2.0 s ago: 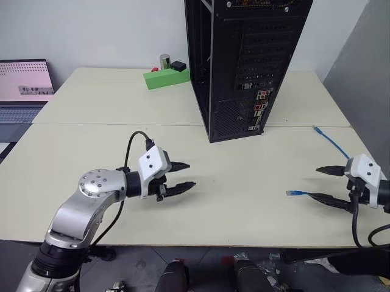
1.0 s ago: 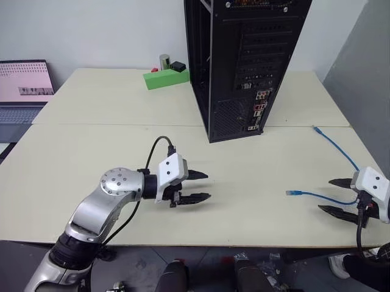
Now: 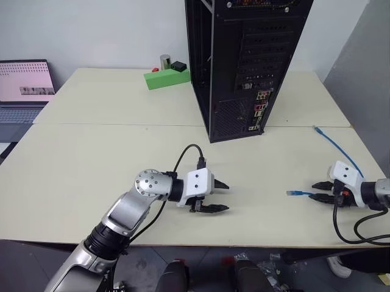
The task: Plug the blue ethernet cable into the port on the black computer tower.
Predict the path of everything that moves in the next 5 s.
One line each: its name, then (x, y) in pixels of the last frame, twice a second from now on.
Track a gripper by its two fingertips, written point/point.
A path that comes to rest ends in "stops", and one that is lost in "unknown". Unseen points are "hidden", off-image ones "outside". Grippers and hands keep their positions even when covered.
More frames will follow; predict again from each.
blue ethernet cable: (334, 174) (323, 174) (292, 179) (292, 179) (289, 181) (282, 179) (277, 179) (274, 179) (273, 178) (286, 168) (303, 156)
left gripper: (230, 187)/(229, 208) (228, 182)/(229, 201) (239, 176)/(241, 194) (237, 181)/(239, 190) (234, 186)/(235, 192) (227, 177)/(226, 183) (224, 172)/(222, 179) (224, 170)/(222, 177) (224, 165)/(222, 176) (218, 150)/(225, 169) (222, 128)/(242, 144)
right gripper: (311, 186)/(308, 196) (292, 191)/(292, 193) (254, 188)/(253, 191) (252, 187)/(252, 191) (254, 186)/(253, 199) (252, 167)/(248, 190) (232, 167)/(227, 183) (224, 172)/(222, 178) (225, 171)/(224, 175) (247, 148)/(247, 151) (274, 122)/(273, 125)

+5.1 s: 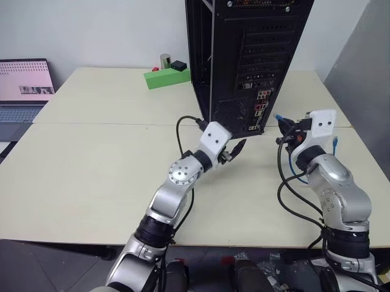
blue ethernet cable: (306, 154) (300, 148) (296, 148) (294, 147) (294, 146) (293, 146) stops
left gripper: (223, 123)/(246, 139) (216, 118)/(240, 134) (212, 118)/(236, 134) stops
right gripper: (280, 117)/(278, 120) (274, 106)/(272, 109) (265, 110)/(263, 113) (263, 108)/(261, 111) (263, 107)/(260, 110) (262, 107)/(260, 110) (262, 108)/(260, 111) stops

